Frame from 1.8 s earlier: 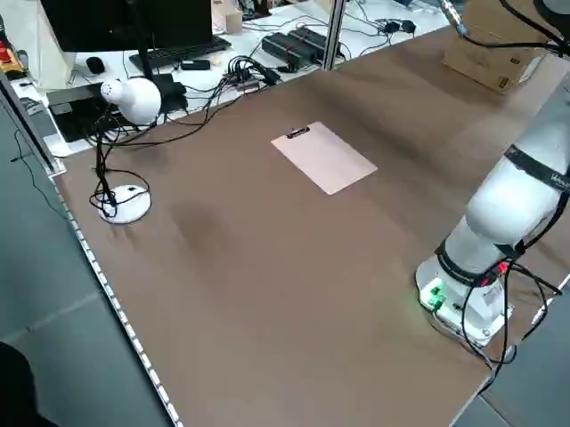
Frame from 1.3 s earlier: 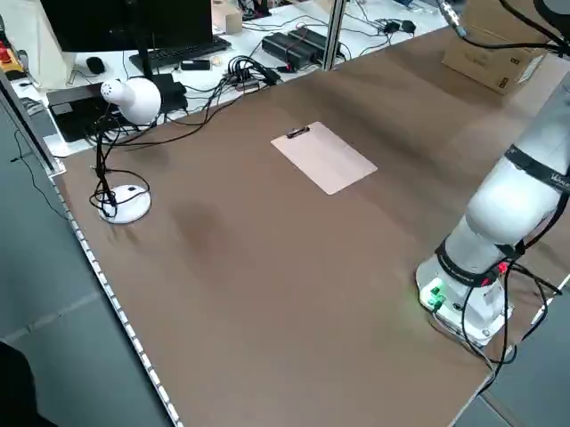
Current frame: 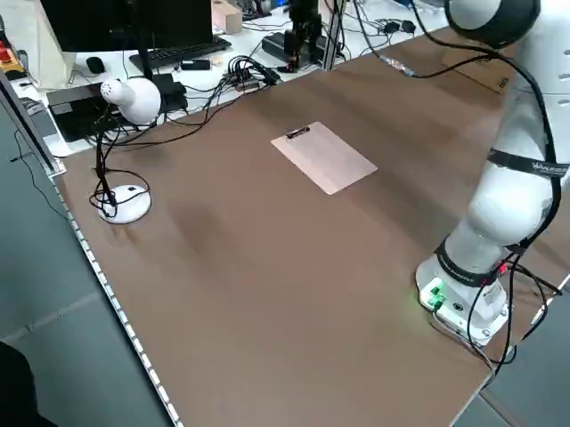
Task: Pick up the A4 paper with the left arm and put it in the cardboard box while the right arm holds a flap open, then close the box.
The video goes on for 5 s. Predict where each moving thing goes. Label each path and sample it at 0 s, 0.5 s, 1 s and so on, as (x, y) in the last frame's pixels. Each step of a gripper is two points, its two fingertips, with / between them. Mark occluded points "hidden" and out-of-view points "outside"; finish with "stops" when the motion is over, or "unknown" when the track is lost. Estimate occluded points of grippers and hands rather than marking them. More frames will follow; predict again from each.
brown cardboard box: (499, 43) (501, 40) (505, 37) (508, 35) (509, 34) (509, 34) (508, 34) stops
black robot gripper: (293, 70)/(313, 62) (301, 89)/(309, 80) (303, 105)/(308, 97) (303, 119)/(310, 111) (305, 128)/(312, 121) (305, 135)/(312, 127) (303, 135)/(310, 128) (301, 136)/(308, 130) (298, 136)/(305, 130) (296, 136)/(302, 131) (294, 136)/(300, 131)

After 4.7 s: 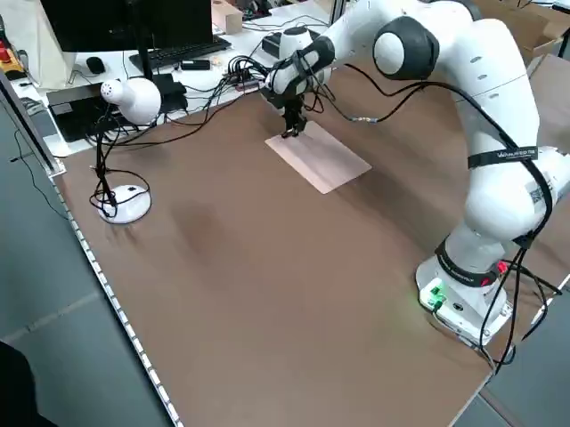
pale pink paper on clipboard: (318, 157) (318, 157) (317, 157) (317, 156) (316, 148) (315, 140) (318, 126) (326, 109) (341, 91) (361, 77) (387, 65)
brown cardboard box: (506, 36) (505, 37) (503, 38) (501, 39) (497, 40) (493, 42) (482, 48) (467, 56) (453, 65) (441, 72) (431, 77)
black robot gripper: (295, 136)/(301, 131) (294, 136)/(300, 131) (294, 135)/(299, 131) (293, 133)/(298, 130) (293, 123)/(298, 119) (292, 113)/(297, 109) (297, 96)/(302, 93) (307, 76)/(312, 74) (323, 57)/(329, 56) (340, 43)/(346, 42) (358, 36)/(364, 34)

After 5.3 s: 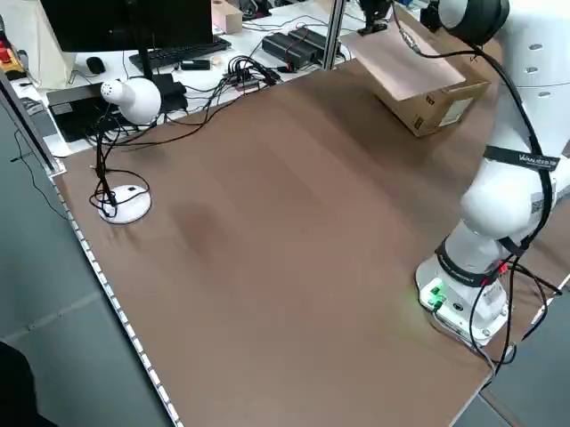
pale pink paper on clipboard: (403, 59) (427, 48) (441, 40) (448, 34) (454, 28) (461, 22) (468, 16) (465, 21) (461, 26) (457, 31) (446, 40)
black robot gripper: (369, 32)/(375, 29) (394, 21)/(400, 19) outside outside outside outside outside outside outside outside (410, 7)/(415, 4)

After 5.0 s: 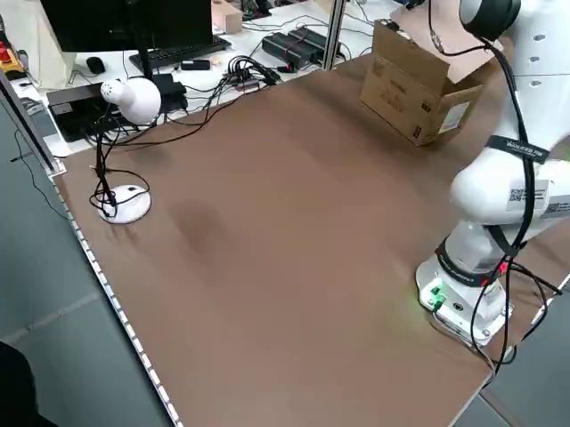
pale pink paper on clipboard: (446, 40) (442, 45) (438, 50) (436, 53) (436, 55) (436, 57) (436, 57) (436, 58) (436, 55) (436, 52) (436, 50)
black robot gripper: (410, 7)/(415, 4) (409, 14)/(414, 10) (407, 20)/(413, 17) (407, 24)/(412, 21) (407, 28)/(412, 24) (407, 31)/(412, 27) (407, 30)/(412, 27) (407, 29)/(412, 26) (408, 26)/(414, 22) (409, 22)/(415, 18) (411, 18)/(416, 14)

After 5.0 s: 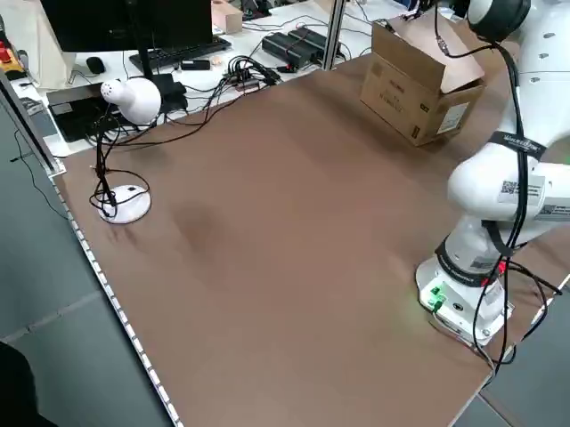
pale pink paper on clipboard: (436, 50) (433, 48) (432, 50) (430, 52) (432, 57) (433, 61) (431, 67) (430, 72) (428, 76) (427, 79) (426, 83)
black robot gripper: (411, 18)/(416, 14) (408, 14)/(413, 11) (407, 16)/(412, 13) (406, 20)/(411, 17) (407, 26)/(412, 22) (408, 31)/(413, 28) (410, 35)/(416, 31) (413, 38)/(418, 35) (415, 41)/(420, 38) (416, 44)/(422, 40) (416, 47)/(425, 41)

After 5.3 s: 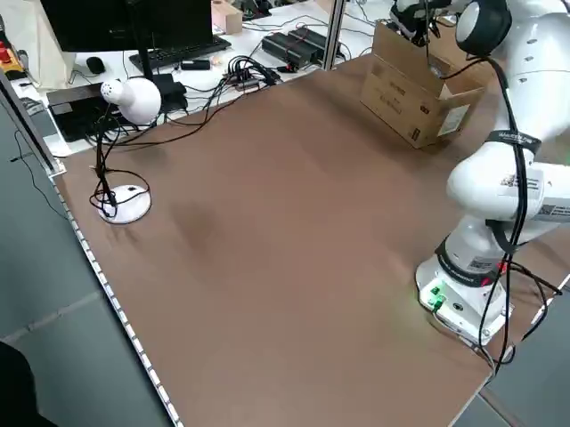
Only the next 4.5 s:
black robot gripper: (416, 49)/(427, 42) (414, 42)/(423, 35) (411, 35)/(419, 29) (409, 28)/(415, 22) (401, 35)/(406, 29) (392, 42)/(397, 36) (388, 48)/(392, 43) (398, 53)/(403, 48) (407, 58)/(411, 53) (404, 64)/(410, 59)

